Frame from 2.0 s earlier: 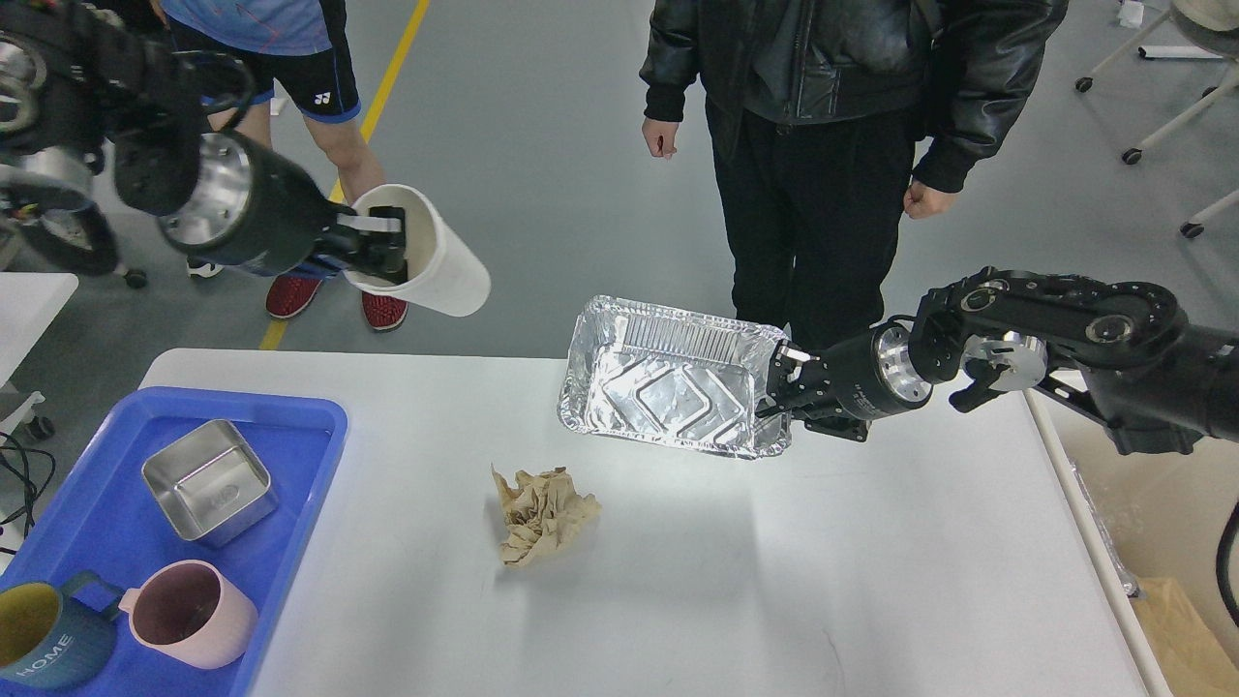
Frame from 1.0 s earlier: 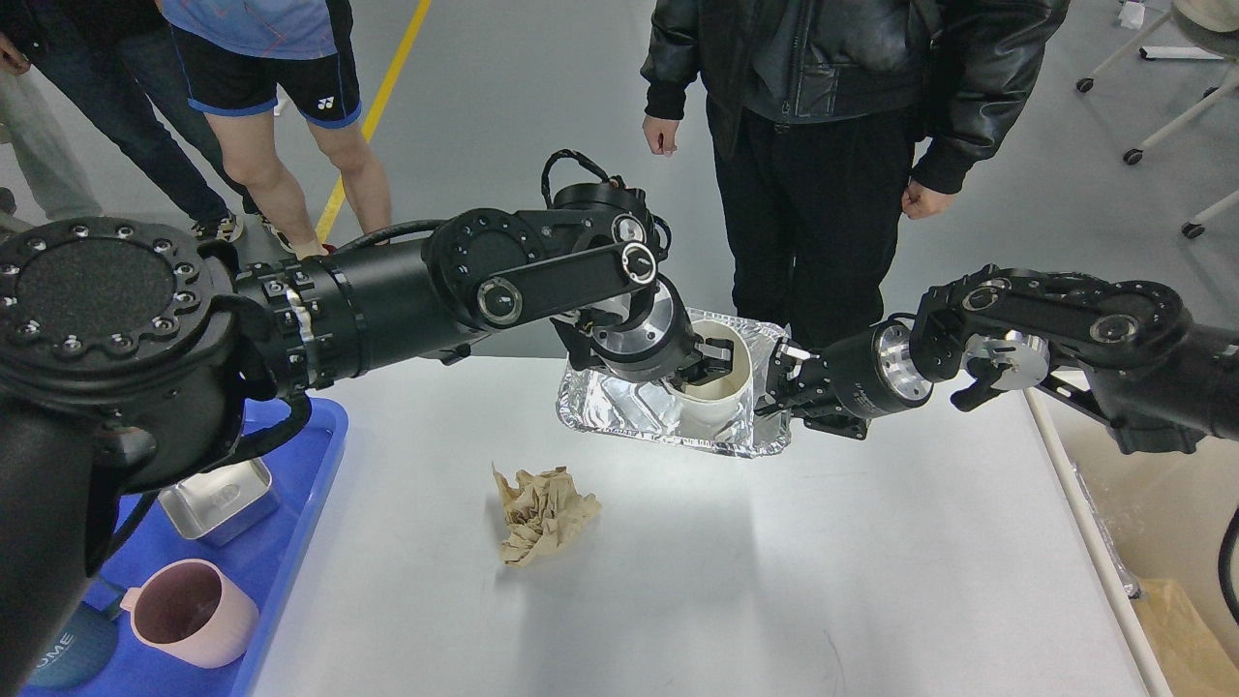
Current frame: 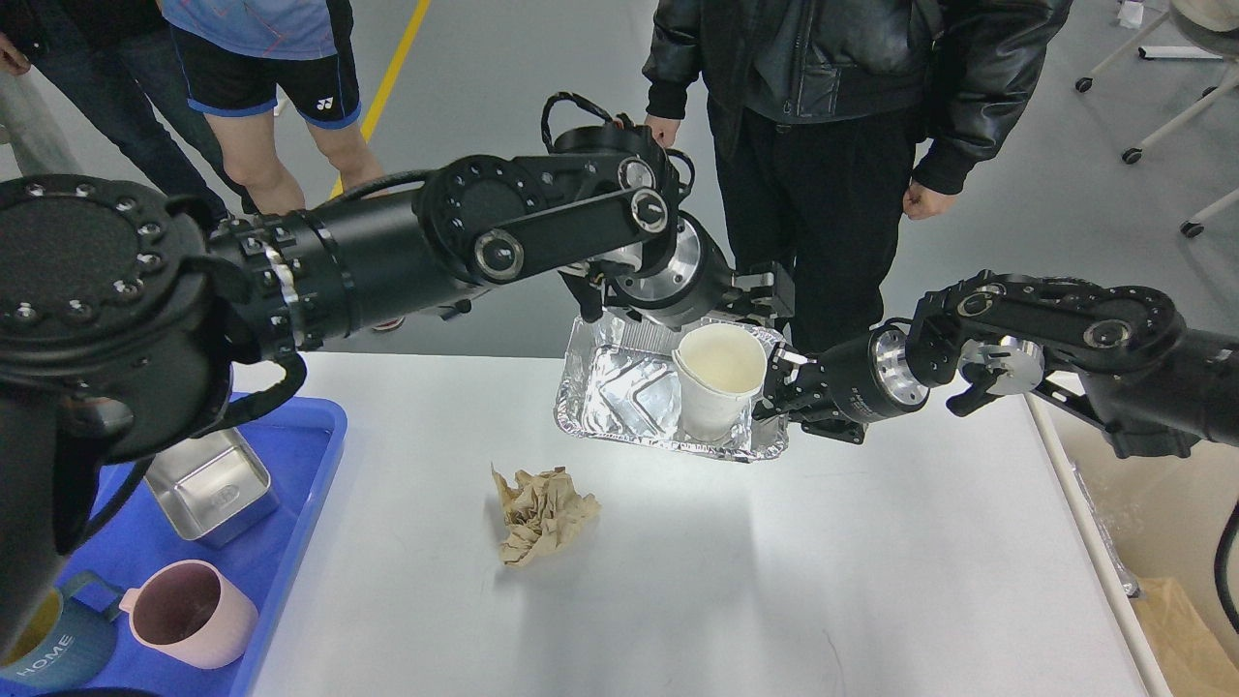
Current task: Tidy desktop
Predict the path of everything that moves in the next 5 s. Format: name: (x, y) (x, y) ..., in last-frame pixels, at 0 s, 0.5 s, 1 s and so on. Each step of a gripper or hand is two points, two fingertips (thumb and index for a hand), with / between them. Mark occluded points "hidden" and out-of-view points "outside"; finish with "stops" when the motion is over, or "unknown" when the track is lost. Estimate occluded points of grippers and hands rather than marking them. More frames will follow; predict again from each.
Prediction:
crumpled brown paper: (542, 513) (542, 513) (542, 513) (542, 513) (542, 513) (542, 513) (545, 515) (552, 520) (560, 526) (562, 533) (506, 453)
robot's left gripper: (763, 318)/(677, 322) (601, 230)/(516, 242) (324, 224)/(252, 267) (253, 238)/(202, 292) (269, 296)/(230, 351) (430, 385)/(386, 430) (508, 473)/(458, 513) (546, 482)/(493, 518) (567, 500)/(533, 522) (554, 532)/(554, 532) (471, 428)/(471, 428)

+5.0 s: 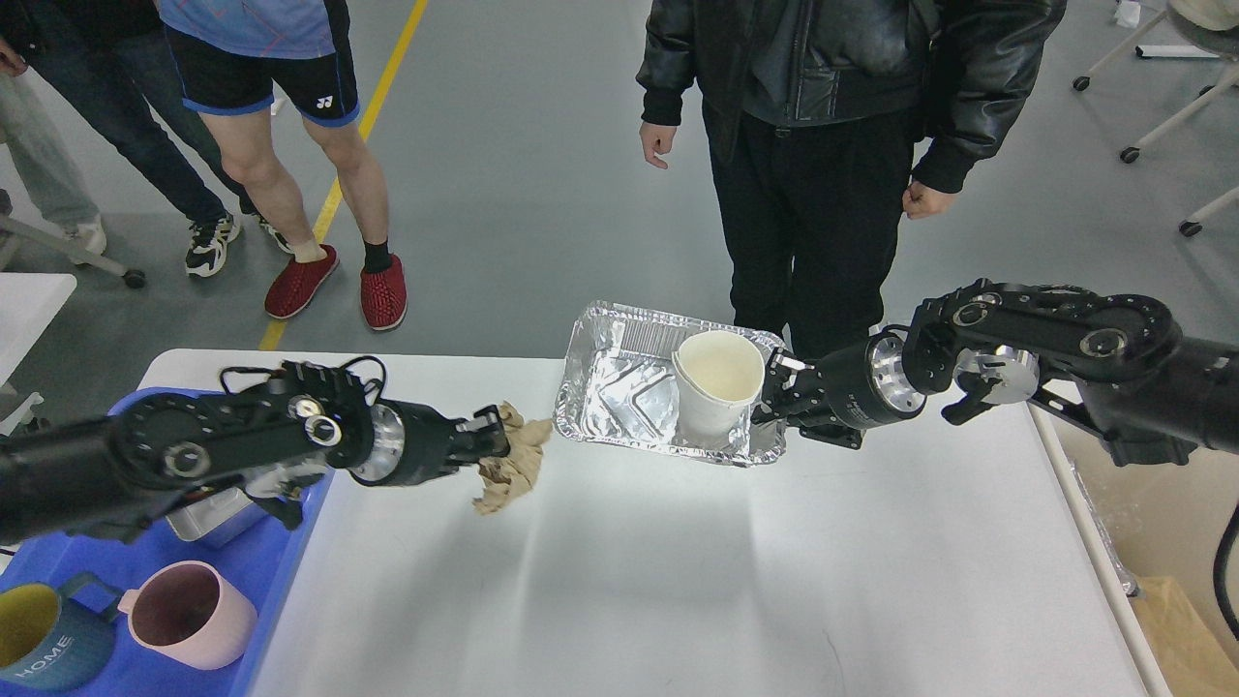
crumpled brown paper: (511, 457) (316, 307) (336, 251) (412, 228) (568, 299) (666, 359) (652, 368) (643, 374) stops
robot's left gripper: (476, 431)/(476, 431) (307, 295)/(307, 295) (247, 205)/(246, 205) (439, 230)/(438, 231) (614, 287)/(612, 288) (674, 345)/(641, 354) (672, 322)/(606, 343) (653, 305)/(586, 327) (585, 179)/(541, 236) (347, 98)/(382, 185) (223, 216)/(295, 275)

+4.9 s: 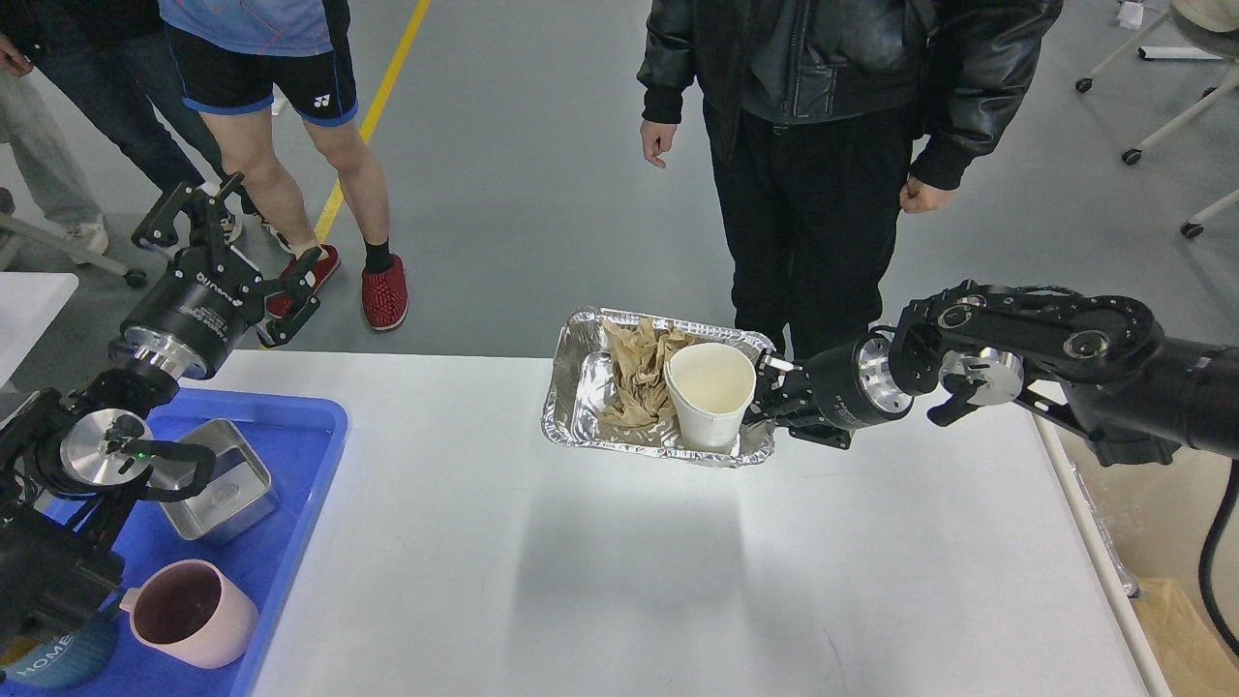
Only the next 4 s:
white paper cup: (709, 395) (710, 395) (885, 356) (1076, 379) (1189, 466) (1192, 526) hidden hidden hidden
aluminium foil tray: (658, 389) (660, 387) (832, 347) (1036, 366) (1170, 452) (1207, 521) (1207, 608) (1199, 623) (1202, 625)
crumpled brown paper: (641, 376) (643, 376) (809, 333) (998, 344) (1136, 421) (1180, 478) (1165, 588) (1154, 612) (1158, 614)
hand on the left: (664, 155)/(664, 167) (666, 153)/(666, 165) (680, 154)/(678, 167) (707, 155)/(702, 170) (749, 124)/(740, 138) (730, 90)/(722, 103) (652, 66)/(648, 79) (602, 54)/(596, 63) (589, 46)/(583, 54)
hand on the right: (900, 196)/(908, 211) (902, 196)/(910, 211) (925, 184)/(933, 199) (920, 148)/(918, 167) (934, 100)/(926, 115) (940, 88)/(937, 100) (855, 80)/(852, 93) (795, 65)/(794, 79) (780, 64)/(778, 77)
robot's left gripper: (244, 184)/(313, 250) (232, 253)/(301, 309) (252, 268)/(317, 324) (269, 278)/(333, 332) (290, 286)/(350, 342) (295, 287)/(354, 343) (298, 286)/(356, 343) (305, 284)/(363, 340) (310, 285)/(368, 340)
robot's right gripper: (740, 416)/(740, 416) (742, 415)/(742, 415) (894, 376)/(894, 376) (1116, 421)/(1116, 421) outside outside outside (1176, 365)/(1128, 430) (1045, 205)/(984, 266)

